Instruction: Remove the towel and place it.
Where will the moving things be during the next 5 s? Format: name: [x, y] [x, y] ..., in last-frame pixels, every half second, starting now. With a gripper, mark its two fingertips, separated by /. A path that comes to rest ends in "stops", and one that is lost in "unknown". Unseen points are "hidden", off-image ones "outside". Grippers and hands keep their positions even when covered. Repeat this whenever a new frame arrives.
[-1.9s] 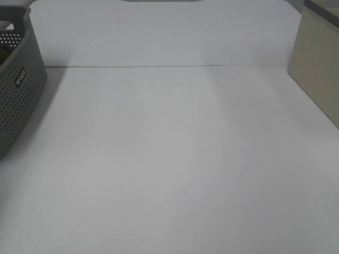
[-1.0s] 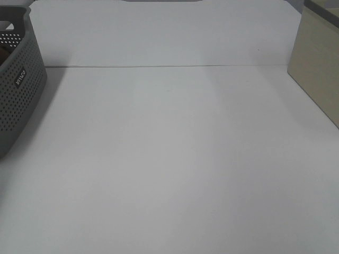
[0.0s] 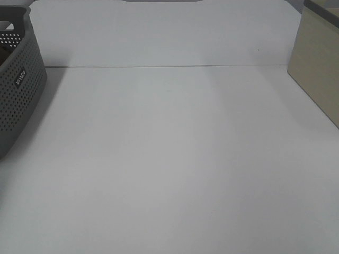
brown towel: [3, 55] [3, 55] [5, 53] [26, 41] [47, 29] [79, 34] [100, 37] [105, 37] [114, 43] [122, 50] [127, 46]
right gripper: outside outside outside outside outside outside [196, 41]/[202, 22] [161, 50]/[164, 41] [157, 59]/[158, 54] [160, 64]/[160, 60] [172, 57]/[172, 53]

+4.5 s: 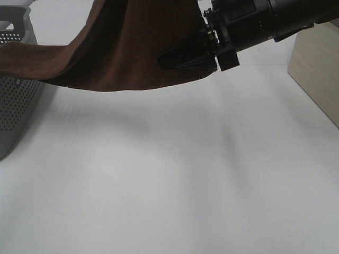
brown towel: [122, 50] [127, 46] [142, 46] [171, 50] [200, 53] [209, 53] [195, 48] [180, 43] [172, 39] [168, 37] [160, 36]
right gripper: [159, 64]/[159, 60] [172, 57]/[171, 53] [179, 53]/[179, 49] outside outside outside outside outside outside outside outside

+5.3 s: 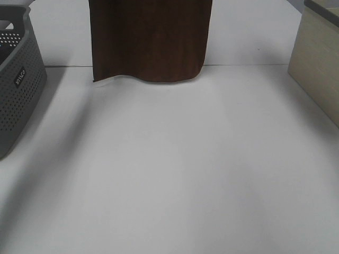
brown towel: [150, 37] [153, 40] [158, 43] [163, 46] [165, 47] [166, 47] [164, 45] [158, 43] [155, 43] [161, 42] [164, 41]

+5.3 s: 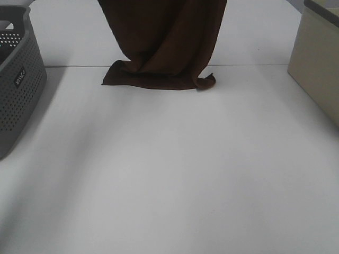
brown towel: [163, 41] [162, 43] [165, 50] [157, 54] [162, 57] [169, 59] [173, 72] [172, 110] [171, 146] [176, 162] [181, 179]

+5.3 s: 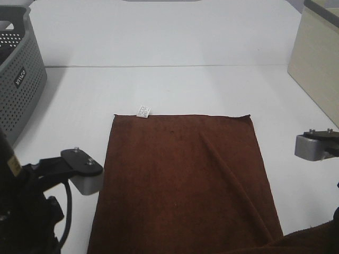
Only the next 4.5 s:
left gripper: outside outside outside outside outside outside outside [70, 128]/[107, 124] [84, 130]/[118, 125] [88, 130]/[121, 123]
right gripper: outside outside outside outside [268, 190]/[307, 189] [261, 166]/[298, 168] [254, 142]/[289, 146] [247, 124]/[280, 130] [242, 117]/[273, 125] [240, 116]/[272, 124]

